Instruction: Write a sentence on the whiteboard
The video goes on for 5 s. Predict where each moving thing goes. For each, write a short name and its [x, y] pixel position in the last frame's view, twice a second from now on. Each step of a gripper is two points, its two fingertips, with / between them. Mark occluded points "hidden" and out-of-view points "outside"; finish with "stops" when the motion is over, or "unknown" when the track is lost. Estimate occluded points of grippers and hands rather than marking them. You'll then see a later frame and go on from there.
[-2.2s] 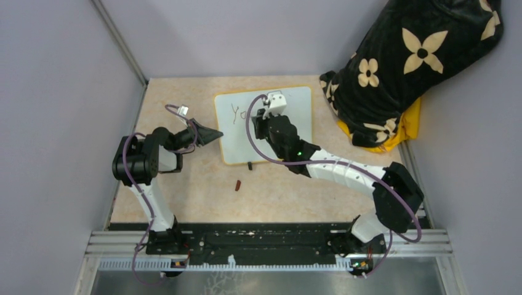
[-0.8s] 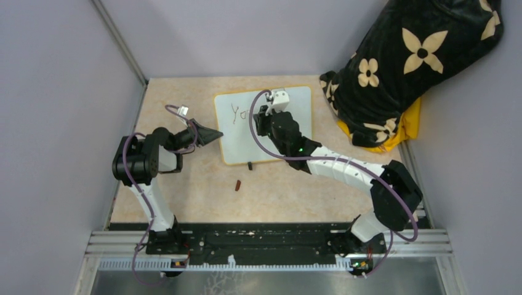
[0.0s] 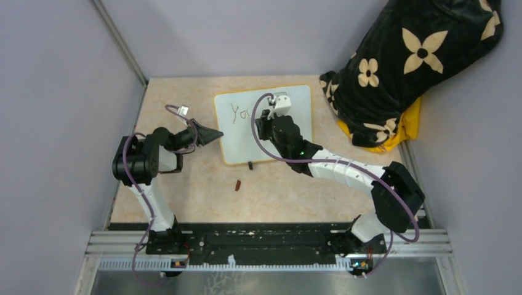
marker pen: [259, 121] [261, 122] [263, 119] [263, 115] [266, 114] [275, 114] [277, 116] [278, 116] [274, 113] stops
robot's right gripper: [257, 119]/[260, 119] [261, 120]/[263, 120] [263, 118]/[265, 117] [262, 112]/[264, 112] [263, 112]/[266, 112] [280, 111]/[282, 111] [281, 118]/[283, 118] [273, 112]/[275, 112] stops

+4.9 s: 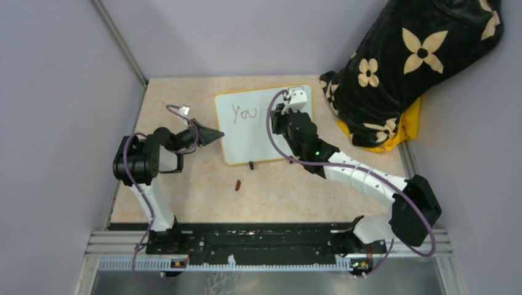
marker pen: [274, 113] [271, 116] [266, 121] [270, 122] [278, 115] [281, 116] [281, 115] [279, 112] [278, 111] [274, 110] [273, 112]
robot's right gripper: [271, 111]/[274, 111] [272, 111]/[275, 111] [265, 116]/[268, 116] [272, 115]/[274, 114] [278, 110]/[280, 110] [281, 114]/[284, 114] [280, 113]/[282, 113] [276, 110]/[278, 110] [277, 109]/[279, 109] [273, 109]/[275, 109] [272, 112]/[275, 112]

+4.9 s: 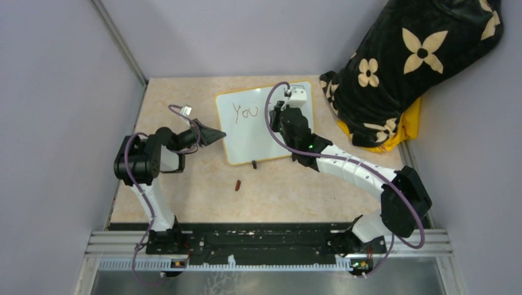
marker pen: [272, 112] [278, 116] [283, 118] [286, 117] [284, 114] [282, 114] [280, 116] [281, 118] [283, 114] stops
robot's right gripper: [272, 112]/[274, 112] [277, 118]/[279, 118] [284, 117]/[287, 117] [286, 113]/[288, 113] [284, 112]/[286, 113] [282, 113]/[284, 113] [279, 115]/[281, 115] [281, 117]/[283, 117] [283, 114]/[285, 114] stops

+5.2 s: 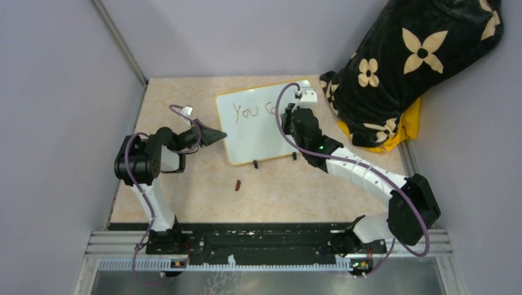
marker pen: [285, 115] [286, 114] [287, 112] [287, 112] [287, 112] [288, 114] [289, 112] [291, 110] [292, 111] [296, 114] [278, 132]
robot's right gripper: [284, 115]/[286, 115] [286, 111]/[288, 112] [286, 110]/[289, 110] [286, 110]/[289, 111] [286, 114]/[289, 114] [287, 114]/[289, 114] [288, 110]/[290, 111] [290, 108]/[292, 109] [292, 109]/[294, 109] [295, 114]/[297, 114] [274, 126]/[277, 125]

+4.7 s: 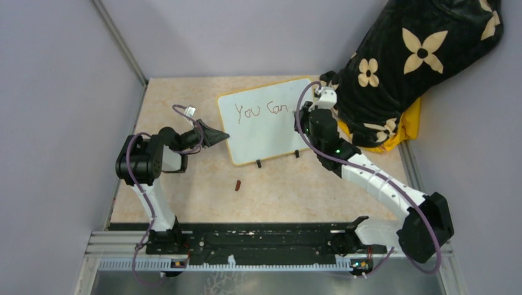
marker pen: [297, 115] [270, 140] [260, 146] [256, 143] [253, 143] [253, 143] [254, 150] stops
robot's right gripper: [296, 112]/[299, 113] [267, 137]/[269, 137] [259, 146]/[261, 145] [254, 142]/[256, 141] [252, 142]/[255, 141] [253, 143]/[256, 142] [255, 150]/[257, 149] stops

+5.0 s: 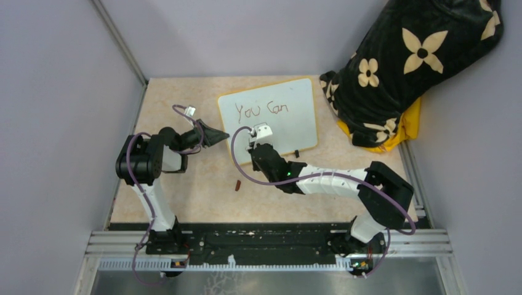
marker pen: [251, 152] [251, 149] [256, 147] [260, 146] [259, 145] [258, 145] [258, 146] [259, 148] [262, 146] stops
robot's right gripper: [253, 152]/[255, 151] [253, 148]/[255, 147] [260, 146]/[262, 145] [258, 145]/[260, 144] [258, 145]/[260, 144] [257, 146]/[259, 145] [258, 148]/[260, 147] [260, 150]/[262, 149] [263, 148]/[265, 147] [264, 146]/[266, 146] [263, 142]/[266, 142]

